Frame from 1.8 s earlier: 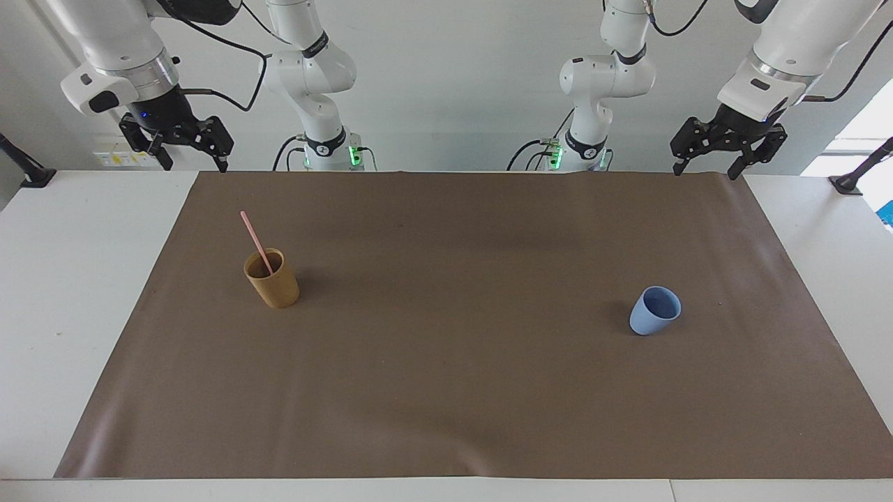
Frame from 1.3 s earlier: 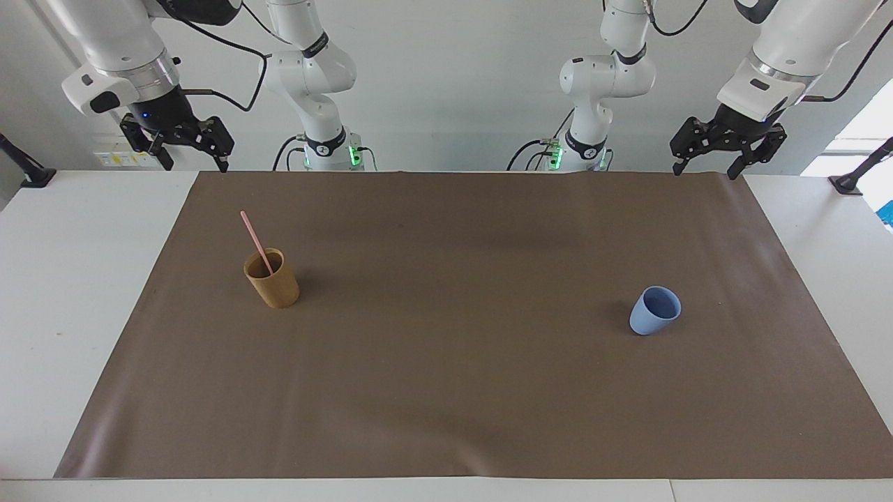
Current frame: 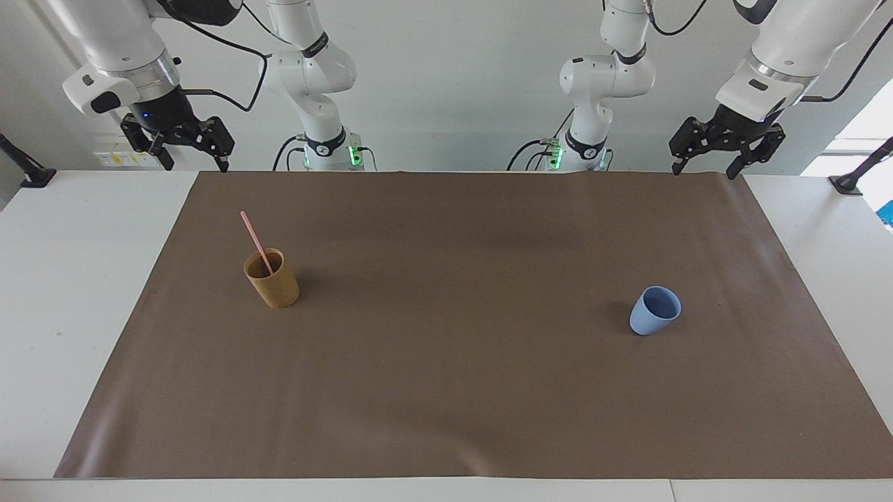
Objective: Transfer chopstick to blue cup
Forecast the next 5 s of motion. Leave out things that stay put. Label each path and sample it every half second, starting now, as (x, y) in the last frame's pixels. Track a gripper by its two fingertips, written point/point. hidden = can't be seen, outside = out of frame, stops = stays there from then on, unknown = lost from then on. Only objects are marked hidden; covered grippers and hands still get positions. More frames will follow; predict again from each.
pink chopstick: (264, 257) (264, 257) (264, 257) (264, 257) (264, 257) (264, 257) (264, 257) (265, 257) (271, 255) (264, 254) (248, 208)
blue cup: (654, 310) (654, 310) (654, 310) (654, 310) (654, 310) (654, 310) (654, 310) (654, 310) (657, 315) (643, 305) (554, 288)
left gripper: (169, 169)/(225, 172) (169, 169)/(225, 172) (169, 169)/(225, 172) (171, 178)/(228, 174) (200, 218)/(255, 201) (227, 249)/(273, 226) (231, 242)/(273, 220) (241, 231)/(263, 221) (248, 227)/(255, 223) (240, 223)/(249, 219) (223, 172)/(232, 169)
right gripper: (675, 174)/(730, 179) (675, 174)/(730, 179) (674, 174)/(728, 179) (675, 176)/(730, 180) (687, 194)/(743, 197) (682, 244)/(733, 246) (668, 284)/(715, 287) (665, 306)/(696, 311) (667, 312)/(674, 315) (654, 300)/(661, 303) (566, 284)/(573, 287)

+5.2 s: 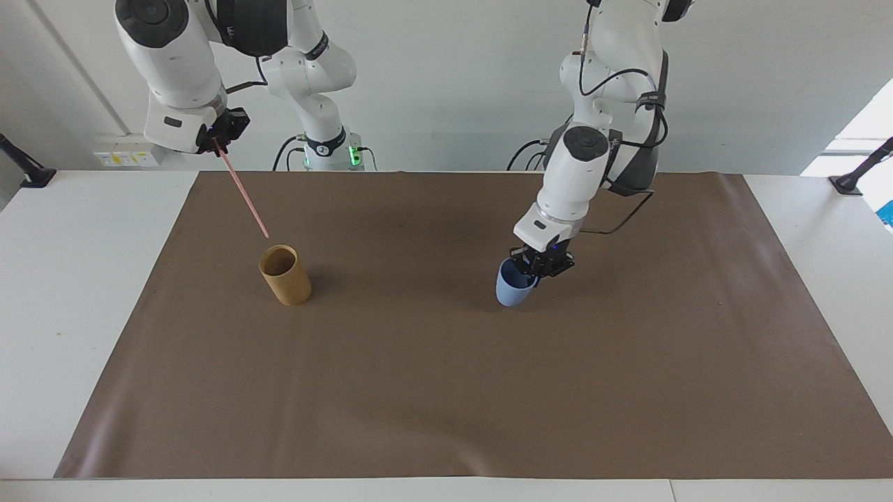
pink chopstick: (241, 188) (261, 184) (294, 202) (338, 193) (401, 195) (443, 208) (449, 220) (452, 236) (448, 245) stops
blue cup: (516, 282) (468, 265) stops
left gripper: (216, 151)/(225, 148) (235, 144)/(243, 141) (269, 163)/(278, 160) (312, 156)/(320, 153) (377, 161)/(385, 158) (423, 178)/(432, 174) (429, 192)/(438, 188) (431, 206)/(444, 199) (412, 215)/(444, 199) (367, 218)/(414, 203) (292, 202)/(346, 194)
right gripper: (529, 278)/(536, 280) (479, 261)/(487, 264) (470, 261)/(486, 268) (480, 250)/(520, 255) (552, 226)/(601, 229) (621, 203)/(675, 207) (640, 191)/(696, 195) (642, 190)/(697, 194) (653, 190)/(707, 194) (670, 192)/(724, 194) (670, 192)/(724, 194)

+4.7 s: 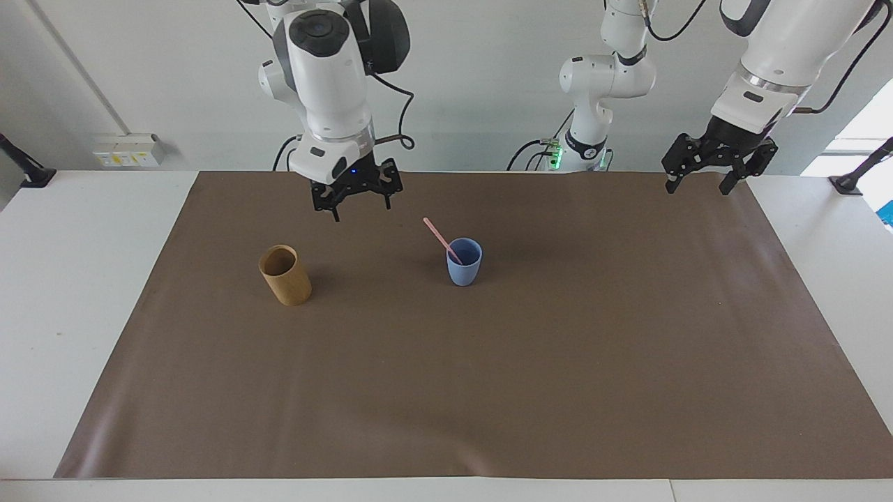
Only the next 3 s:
left gripper: (338, 220)/(389, 208) (268, 193)/(322, 187) (208, 165)/(264, 166) (179, 153)/(234, 156) (176, 159)/(231, 163) (179, 160)/(235, 163) (180, 162)/(238, 163)
right gripper: (670, 192)/(724, 194) (670, 192)/(724, 194) (670, 192)/(724, 194) (669, 192)/(724, 194) (667, 191)/(722, 193) (666, 182)/(721, 184) (666, 172)/(721, 175)

